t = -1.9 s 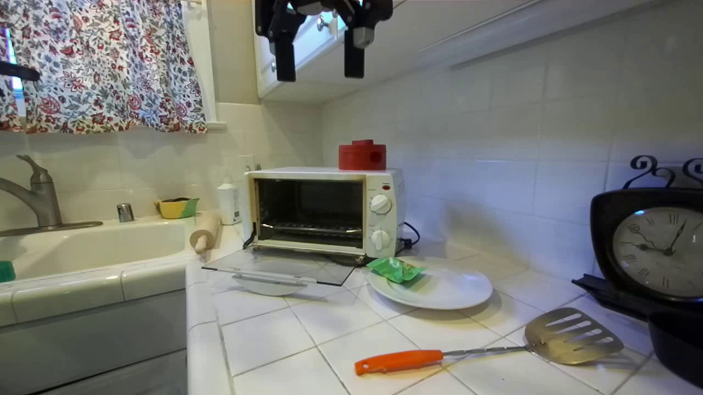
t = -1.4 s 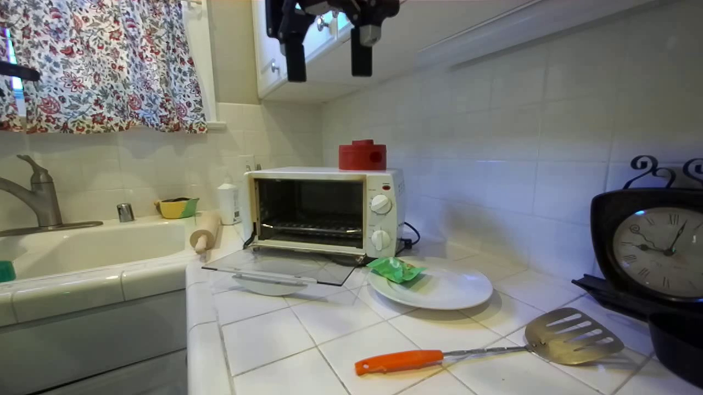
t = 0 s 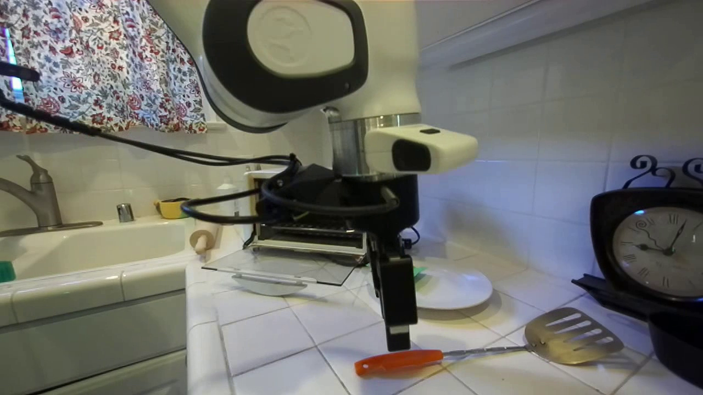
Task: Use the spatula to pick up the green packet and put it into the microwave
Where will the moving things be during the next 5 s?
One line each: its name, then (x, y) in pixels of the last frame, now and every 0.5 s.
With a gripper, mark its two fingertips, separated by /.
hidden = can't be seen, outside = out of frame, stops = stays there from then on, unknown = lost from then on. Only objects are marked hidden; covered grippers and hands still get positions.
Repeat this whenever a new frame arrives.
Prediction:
orange-handled slotted spatula: (507, 348) (507, 348) (507, 348) (507, 348) (507, 348) (507, 348) (510, 343) (517, 332) (510, 320) (460, 302) (427, 294)
gripper: (397, 346)/(384, 298) (398, 350)/(385, 301) (396, 369)/(384, 315) (403, 381)/(388, 326) (407, 380)/(395, 338) (404, 382)/(393, 345) (405, 376)/(400, 362) (410, 376)/(404, 364) (453, 370)/(440, 364) (427, 339)/(415, 342) (399, 322)/(387, 330)

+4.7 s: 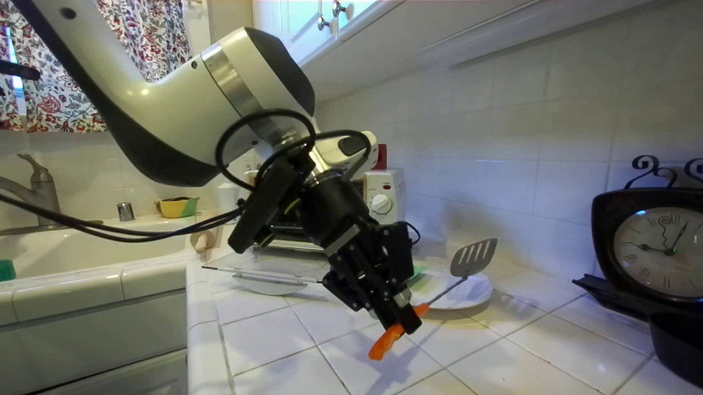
orange-handled slotted spatula: (438, 295) (421, 294) (421, 295) (422, 296) (423, 297) (419, 296) (415, 295) (410, 295) (401, 297) (389, 300) (378, 300)
green packet: (395, 270) (395, 270) (395, 270) (395, 270) (395, 270) (395, 270) (395, 270) (395, 269) (392, 268) (386, 267) (382, 267)
gripper: (413, 329)/(401, 335) (400, 320)/(387, 328) (405, 316)/(392, 325) (410, 311)/(397, 320) (407, 318)/(393, 325) (409, 317)/(395, 323) (403, 314)/(390, 320) (396, 316)/(382, 322) (390, 320)/(376, 325) (378, 321)/(364, 327) (357, 329)/(342, 333)

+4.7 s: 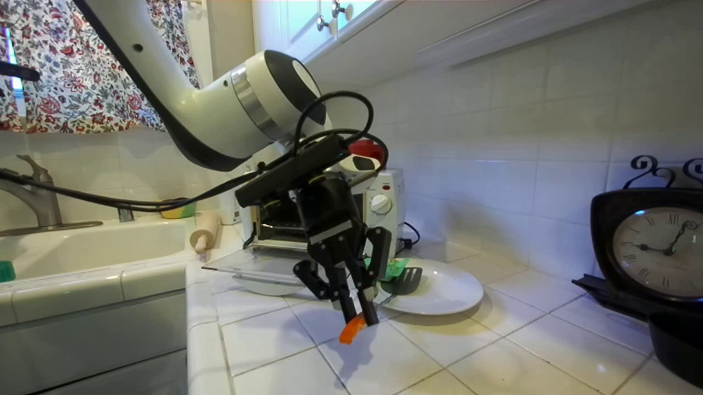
orange-handled slotted spatula: (384, 301) (374, 300) (364, 300) (355, 299) (365, 294) (363, 298) (360, 303) (357, 308) (355, 303) (365, 301) (378, 307)
green packet: (383, 267) (381, 267) (378, 267) (377, 267) (404, 277) (413, 283) (418, 287) (424, 292) (425, 291) (435, 290) (449, 291)
gripper: (371, 325)/(357, 330) (352, 328)/(337, 331) (337, 325)/(322, 327) (333, 324)/(318, 324) (335, 321)/(320, 319) (348, 303)/(334, 303) (347, 315)/(333, 315) (317, 336)/(303, 334) (308, 324)/(295, 320) (315, 319)/(303, 315) (318, 328)/(308, 324)

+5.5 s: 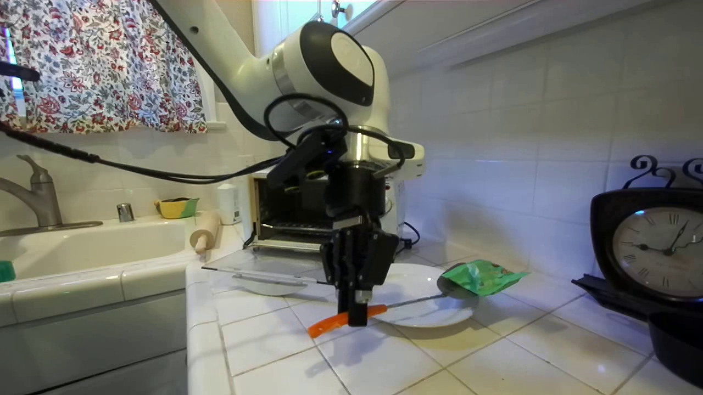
orange-handled slotted spatula: (412, 301) (424, 311) (410, 322) (372, 321) (337, 298) (305, 267) (283, 238) (290, 218) (305, 218) (312, 221) (313, 222)
green packet: (483, 278) (480, 287) (466, 301) (435, 300) (396, 279) (355, 252) (323, 226) (317, 208) (327, 209) (331, 212) (331, 213)
gripper: (354, 326)/(345, 324) (374, 343)/(365, 344) (355, 356)/(344, 359) (317, 351)/(305, 355) (268, 319)/(255, 326) (246, 278)/(232, 287) (251, 245)/(237, 254) (263, 222)/(251, 230) (286, 221)/(275, 228) (293, 225)/(284, 232) (294, 225)/(284, 232)

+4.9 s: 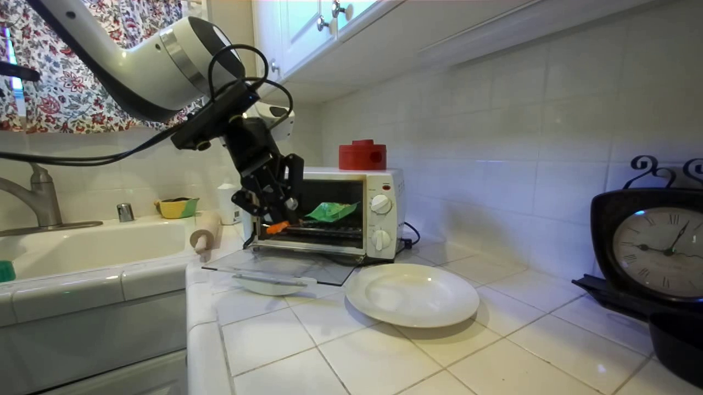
orange-handled slotted spatula: (312, 221) (315, 225) (317, 220) (325, 214) (328, 215) (330, 218) (329, 219) (326, 218) (322, 217) (310, 221) (326, 236)
gripper: (294, 225)/(284, 231) (296, 230)/(286, 236) (305, 222)/(296, 228) (320, 211)/(311, 217) (339, 214)/(330, 218) (339, 224)/(330, 227) (331, 224)/(321, 227) (326, 221)/(316, 224) (325, 210)/(314, 213) (309, 208)/(295, 211) (308, 234)/(292, 237)

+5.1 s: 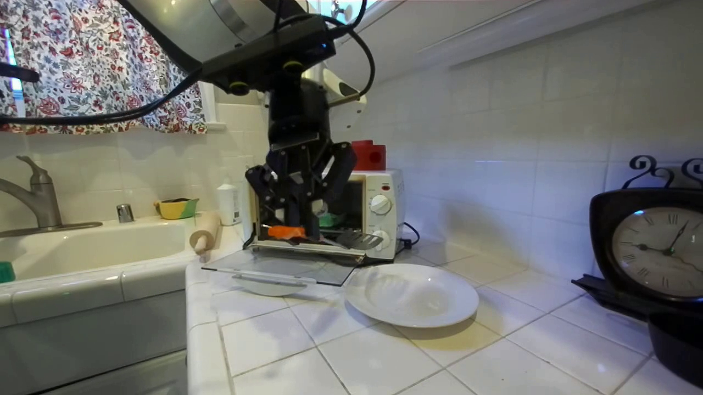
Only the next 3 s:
orange-handled slotted spatula: (328, 238) (392, 279) (456, 319) (495, 346) stops
gripper: (310, 238)/(293, 241) (346, 290)/(331, 292) (397, 365)/(386, 361) (428, 391)/(408, 383) (445, 327)/(400, 324) (419, 259)/(374, 263) (373, 242)/(331, 242)

